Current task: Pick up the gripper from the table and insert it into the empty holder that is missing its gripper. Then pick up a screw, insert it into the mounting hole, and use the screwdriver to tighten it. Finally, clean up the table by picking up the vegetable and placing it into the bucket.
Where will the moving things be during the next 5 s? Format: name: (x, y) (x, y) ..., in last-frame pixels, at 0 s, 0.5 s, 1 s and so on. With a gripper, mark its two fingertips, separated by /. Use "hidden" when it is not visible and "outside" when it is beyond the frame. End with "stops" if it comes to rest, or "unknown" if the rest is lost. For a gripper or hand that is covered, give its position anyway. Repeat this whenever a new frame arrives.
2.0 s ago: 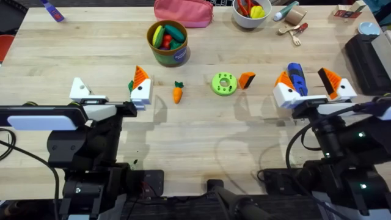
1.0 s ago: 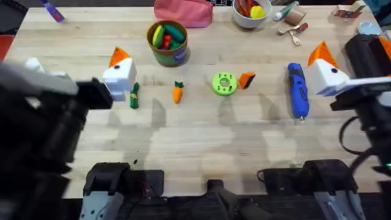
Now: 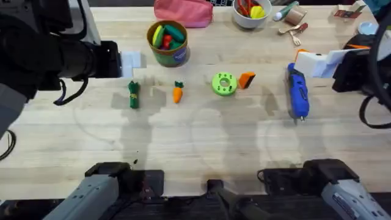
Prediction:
left gripper: (68, 62)/(138, 65) (82, 76)/(142, 80) (101, 87)/(145, 97) (112, 89)/(140, 97) (121, 89)/(134, 97) (115, 77)/(128, 88) (96, 54)/(112, 62) (75, 41)/(117, 48) (54, 32)/(126, 37) (39, 12)/(115, 13) (2, 32)/(92, 26)

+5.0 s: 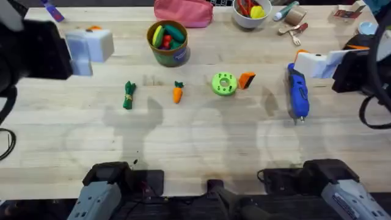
left gripper: (2, 32)/(92, 26) (19, 40)/(111, 36) (53, 48)/(137, 54) (83, 53)/(158, 63) (129, 63)/(189, 98) (148, 79)/(195, 112) (152, 82)/(196, 118) (153, 84)/(197, 121) stops
right gripper: (300, 50)/(347, 45) (300, 50)/(347, 45) (300, 50)/(347, 45) (300, 50)/(347, 45) (300, 50)/(347, 45) (300, 50)/(347, 45) (300, 50)/(347, 45) (300, 50)/(347, 45) (300, 50)/(347, 45) (295, 56)/(340, 51) (286, 67)/(328, 62)

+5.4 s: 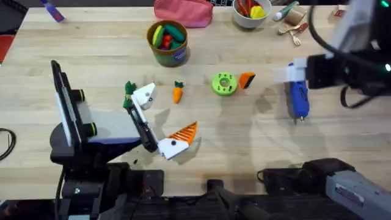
orange gripper finger with black pad: (246, 80) (246, 80) (246, 80) (246, 80) (246, 80) (246, 80) (247, 79) (246, 70) (213, 65) (200, 72) (192, 82)
right gripper: (279, 76)/(319, 71) (264, 77)/(298, 71) (249, 78)/(277, 71) (241, 78)/(264, 71) (241, 78)/(261, 72) (244, 79)/(256, 75) (247, 77)/(254, 75) (245, 67)/(251, 69) (219, 60)/(224, 65) (208, 66)/(212, 72) (202, 75)/(206, 81)

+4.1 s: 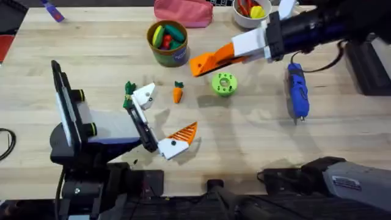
orange gripper finger with black pad: (205, 64) (198, 74) (191, 84) (183, 93) (171, 98) (168, 100) (167, 100) (165, 99) (163, 97) (159, 96) (158, 96)
right gripper: (213, 58)/(218, 64) (207, 67)/(211, 74) (201, 77)/(205, 83) (193, 85)/(197, 92) (181, 90)/(186, 96) (177, 91)/(183, 97) (175, 91)/(181, 97) (173, 90)/(179, 96) (170, 87)/(175, 94) (165, 85)/(171, 94) (162, 84)/(170, 93)

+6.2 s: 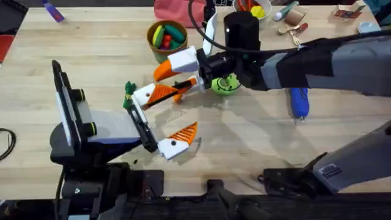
small black screw: (230, 89) (230, 89) (230, 89) (230, 89) (230, 89) (230, 89) (230, 89) (230, 82) (235, 55) hidden hidden
right gripper: (155, 79)/(172, 89) (170, 69)/(186, 83) (209, 68)/(230, 76) (225, 80)/(251, 75) (221, 88)/(244, 80) (222, 90)/(238, 84) (226, 90)/(233, 87) (228, 82)/(232, 81) (233, 55)/(236, 54) (195, 62)/(200, 62) (174, 74)/(178, 73)

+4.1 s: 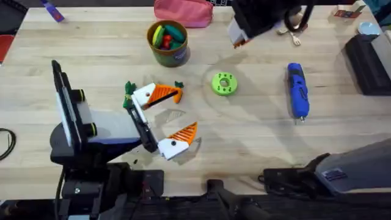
right gripper: (234, 47)/(238, 46) (186, 66)/(190, 65) (171, 76)/(176, 75) (157, 85)/(161, 85) (145, 93)/(150, 92) (145, 94)/(150, 94) (144, 95)/(153, 93) (141, 97)/(158, 90) (139, 98)/(162, 87) (181, 90)/(208, 81) (224, 83)/(253, 75)

